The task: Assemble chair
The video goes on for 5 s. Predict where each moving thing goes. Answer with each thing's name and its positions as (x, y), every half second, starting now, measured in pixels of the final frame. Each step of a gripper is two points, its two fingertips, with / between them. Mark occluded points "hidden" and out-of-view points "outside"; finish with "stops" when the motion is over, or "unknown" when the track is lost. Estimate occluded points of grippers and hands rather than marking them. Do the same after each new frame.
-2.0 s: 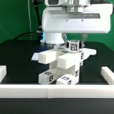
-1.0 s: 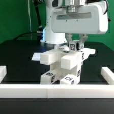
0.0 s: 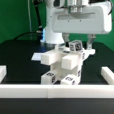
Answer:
gripper: (70, 47)/(86, 49) (67, 47)/(88, 48) (66, 48)/(87, 48) (66, 48)/(86, 48) (72, 48)/(80, 48) (71, 48)/(80, 48) (71, 48)/(79, 49) (71, 48)/(78, 49) (73, 48)/(77, 49) (74, 48)/(78, 49) (71, 47)/(87, 49)

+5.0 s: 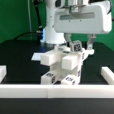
white cube nut with markers: (76, 47) (76, 47) (76, 47) (77, 47) (77, 47) (77, 47) (76, 47) (77, 47) (79, 47) stops
gripper: (71, 47)/(87, 49) (69, 48)/(89, 49) (67, 48)/(88, 48) (70, 48)/(84, 48) (72, 48)/(81, 48) (72, 48)/(81, 49) (73, 48)/(81, 49) (75, 48)/(80, 49) (73, 48)/(85, 50) (71, 48)/(90, 49) (69, 48)/(90, 49)

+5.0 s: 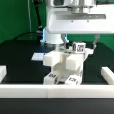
white cube nut with markers: (79, 47) (79, 47) (78, 47) (77, 47) (77, 47) (79, 47) (81, 48) stops
gripper: (69, 48)/(90, 49) (68, 49)/(88, 49) (74, 49)/(83, 49) (73, 49)/(82, 49) (74, 49)/(81, 50) (77, 49)/(82, 50) (80, 49)/(82, 50) (78, 48)/(86, 51) (75, 48)/(92, 50) (72, 49)/(93, 50) (71, 49)/(92, 50)

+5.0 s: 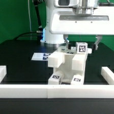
white cube nut with markers: (82, 48) (82, 48) (81, 48) (80, 48) (84, 48) stops
white chair assembly: (69, 64) (69, 64) (69, 64) (69, 64) (72, 65) stops
gripper: (71, 49)/(92, 50) (76, 49)/(87, 49) (77, 49)/(86, 50) (78, 49)/(85, 50) (82, 49)/(86, 50) (83, 49)/(88, 51) (81, 48)/(96, 50) (78, 48)/(98, 50) (76, 48)/(98, 49) (79, 49)/(93, 49) (81, 49)/(90, 49)

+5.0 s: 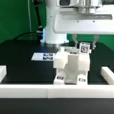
white cube nut with markers: (85, 48) (86, 48) (87, 48) (88, 49) (88, 49) (88, 49) (88, 49) (88, 49) (87, 49) stops
white chair assembly: (72, 65) (74, 65) stops
gripper: (81, 49)/(90, 49) (82, 48)/(91, 49) (84, 48)/(90, 50) (86, 49)/(89, 50) (83, 48)/(93, 50) (79, 48)/(97, 50) (77, 48)/(98, 49) (76, 49)/(97, 49) (82, 49)/(91, 49) (82, 49)/(91, 49) (82, 48)/(90, 49)

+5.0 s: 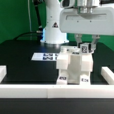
white cube nut with markers: (86, 49) (88, 49) (88, 49) (88, 49) (89, 49) (89, 49) (89, 49) (89, 49) (90, 49) (91, 49) (92, 49)
white chair assembly: (75, 65) (76, 65) (76, 65) (76, 65) (76, 65) (76, 65) (76, 65) (77, 65) (78, 65) (79, 65) (79, 64)
gripper: (82, 48)/(90, 49) (84, 48)/(90, 50) (80, 48)/(97, 50) (80, 48)/(102, 49) (80, 48)/(101, 49) (83, 49)/(96, 49) (85, 49)/(94, 49) (85, 48)/(94, 49) (86, 48)/(94, 49) (87, 48)/(94, 49) (88, 48)/(95, 50)

